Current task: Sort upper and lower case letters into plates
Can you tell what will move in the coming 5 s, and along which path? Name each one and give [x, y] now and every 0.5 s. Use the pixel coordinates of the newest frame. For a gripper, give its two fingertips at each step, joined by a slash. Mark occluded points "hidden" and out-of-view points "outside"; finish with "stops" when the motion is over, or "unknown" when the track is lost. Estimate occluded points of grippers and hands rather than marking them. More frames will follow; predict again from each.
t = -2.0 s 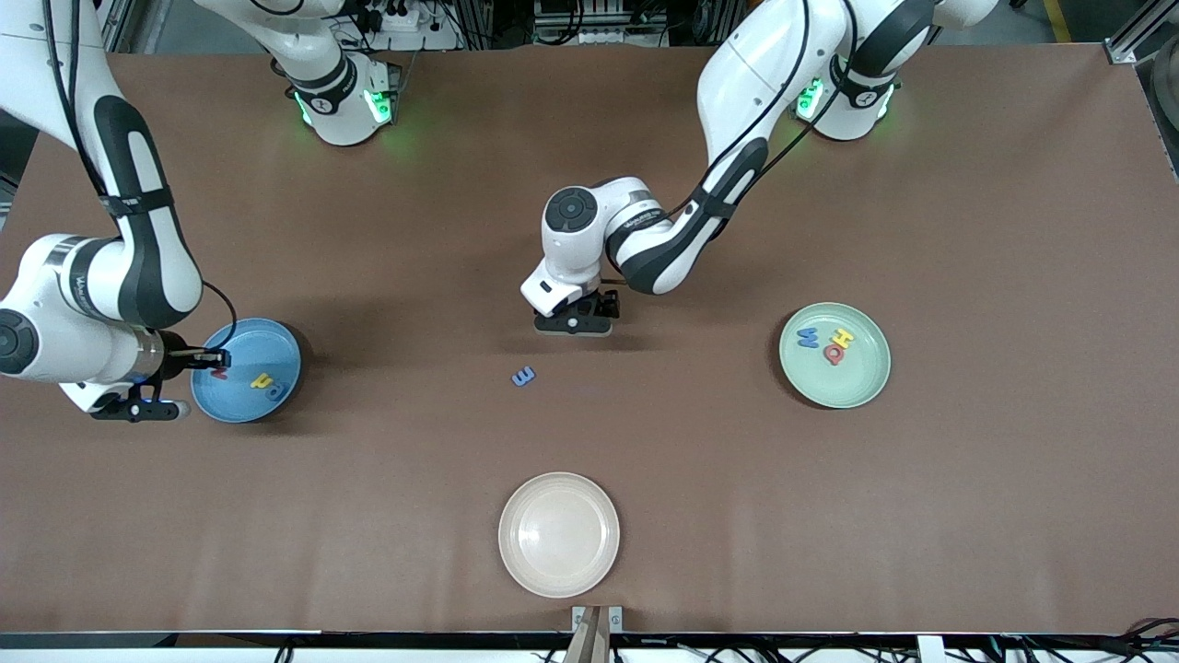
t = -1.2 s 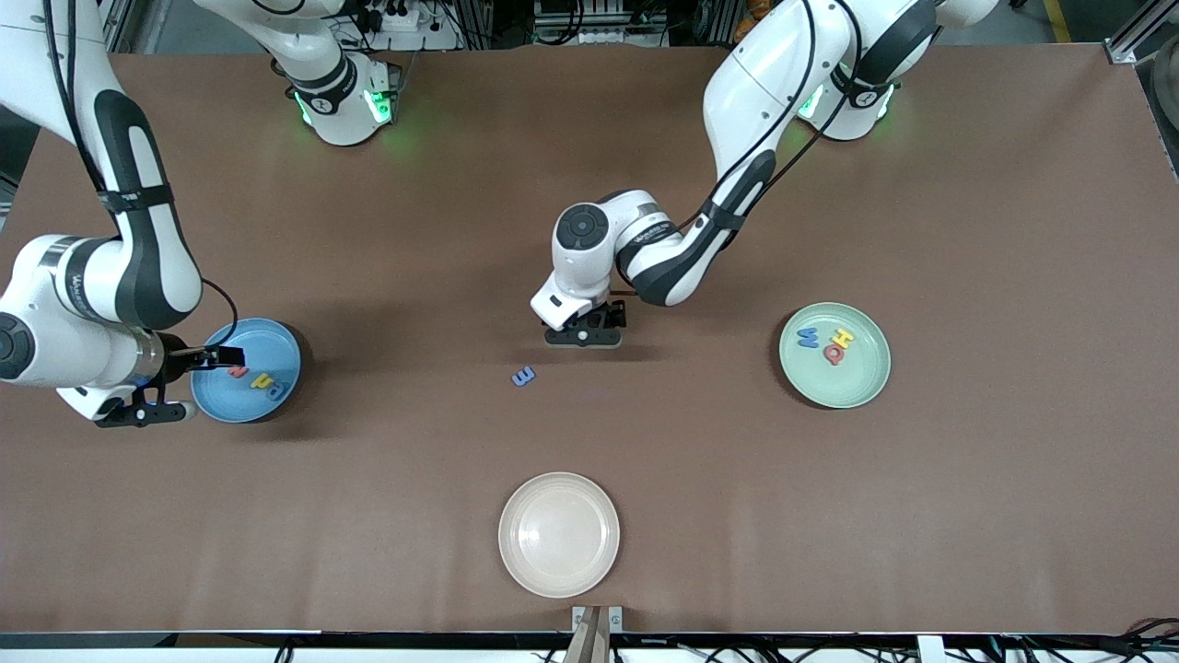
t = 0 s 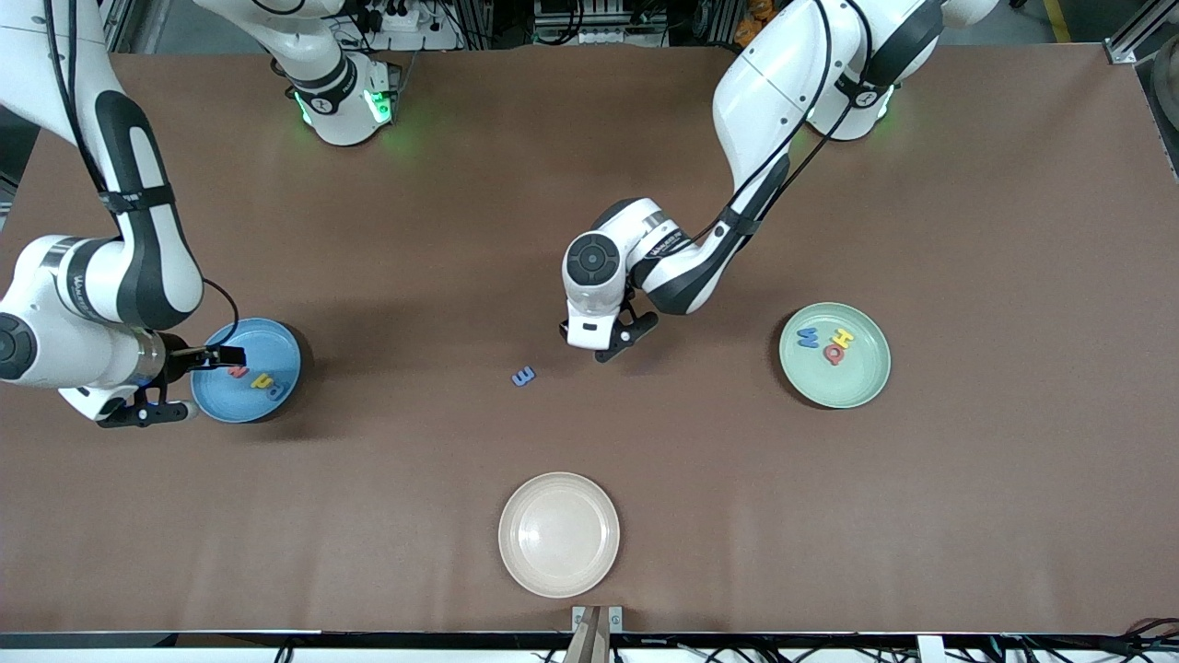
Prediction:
robot's left gripper: [580, 334]/[614, 308] [578, 337]/[609, 311] [573, 334]/[600, 308] [574, 332]/[594, 312] [569, 334]/[590, 315] [568, 336]/[584, 323] [570, 334]/[581, 326] [605, 335]/[617, 329] [692, 342]/[707, 341] [783, 335]/[798, 339] [834, 318]/[848, 325]
robot's right gripper: [190, 366]/[241, 360] [190, 366]/[242, 361] [190, 366]/[242, 361] [190, 366]/[242, 361] [198, 370]/[250, 365] [209, 376]/[263, 374] [221, 377]/[274, 377] [271, 373]/[323, 379] [364, 368]/[413, 381] [425, 364]/[467, 391] [472, 359]/[506, 391]

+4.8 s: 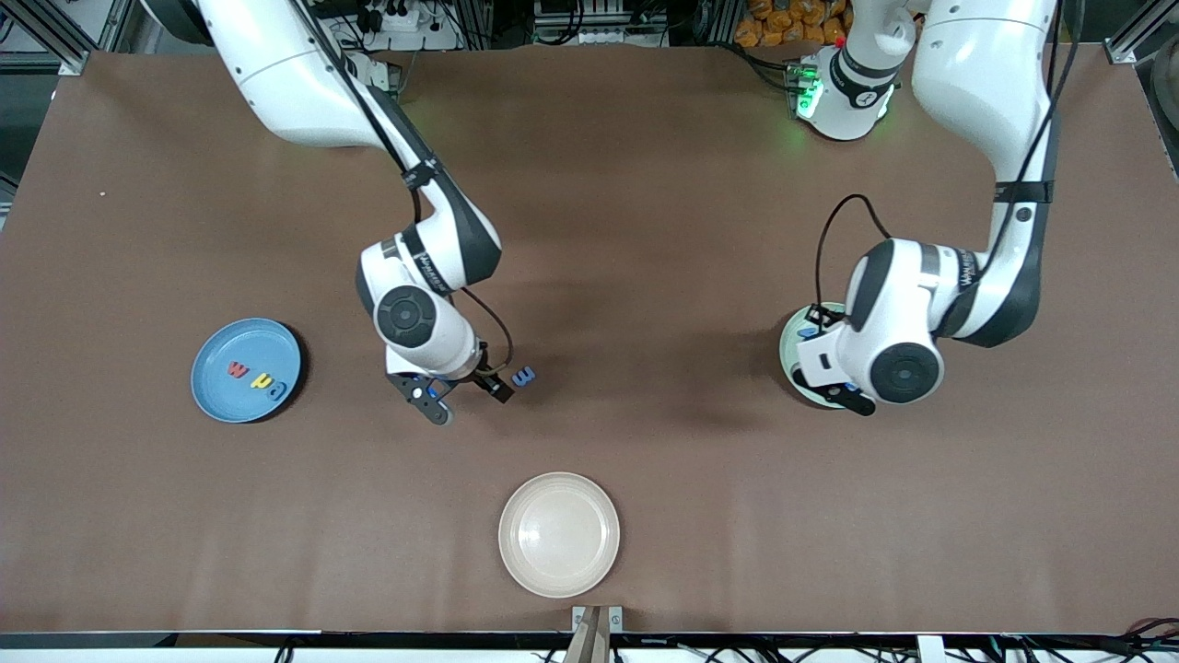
blue letter m: [523, 376] [523, 376] [523, 376] [523, 376] hidden hidden hidden hidden hidden [425, 409] [323, 405]
robot's left gripper: [830, 318]/[845, 325] [835, 314]/[847, 321] [826, 310]/[838, 316] [818, 308]/[851, 324] [831, 348]/[880, 368] [900, 365]/[966, 369] [976, 318]/[1050, 320] [988, 283]/[1062, 284] [1016, 282]/[1095, 281] stops
robot's right gripper: [464, 357]/[500, 389] [480, 366]/[511, 401] [502, 355]/[532, 389] [508, 357]/[538, 390] [501, 361]/[530, 396] [503, 362]/[531, 398] [504, 362]/[531, 398] [518, 378]/[526, 388] [509, 383]/[517, 393] [415, 414]/[426, 423] [298, 412]/[312, 418]

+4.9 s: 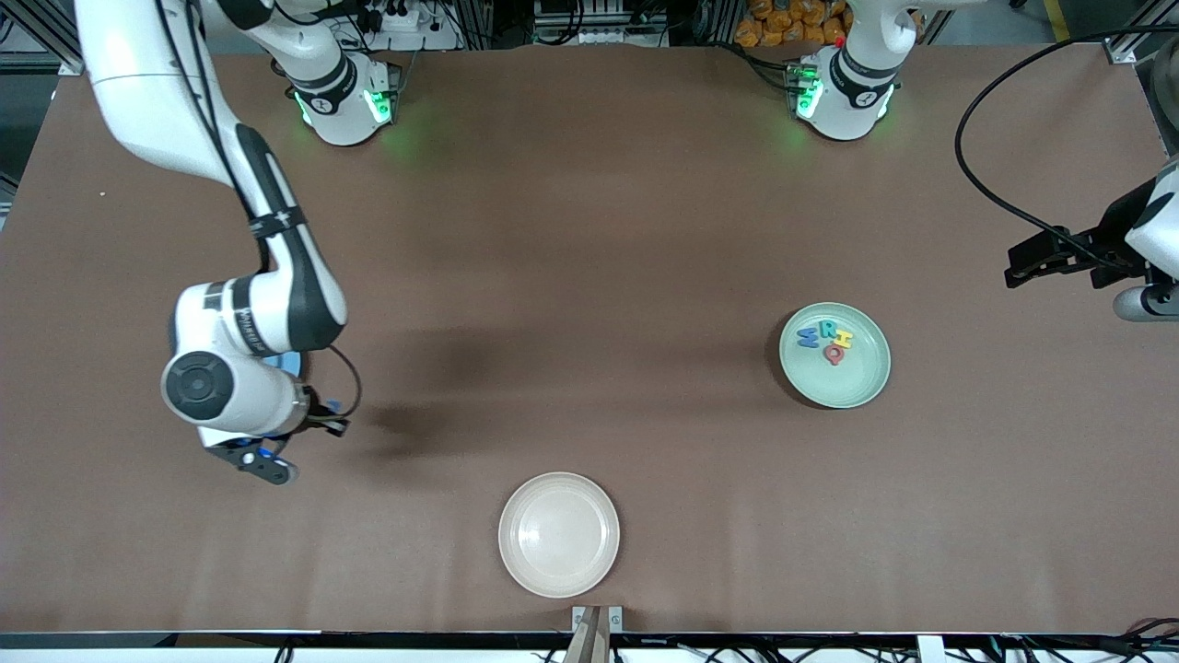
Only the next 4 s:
blue letter m: [333, 409] [274, 384] [262, 364] stops
robot's left gripper: [1010, 282]/[1089, 281] [1009, 281]/[1088, 281] [1009, 281]/[1089, 280] [1010, 281]/[1089, 280] [1012, 282]/[1092, 280] [1015, 282]/[1094, 280] [1012, 270]/[1091, 268] [1045, 220]/[1129, 216] [1047, 214]/[1131, 211]
robot's right gripper: [316, 413]/[330, 419] [260, 393]/[274, 398] [240, 365]/[255, 368] [213, 359]/[259, 364] [200, 337]/[256, 338] [169, 328]/[233, 327] [108, 295]/[184, 293] [50, 250]/[137, 244] [31, 243]/[115, 246]

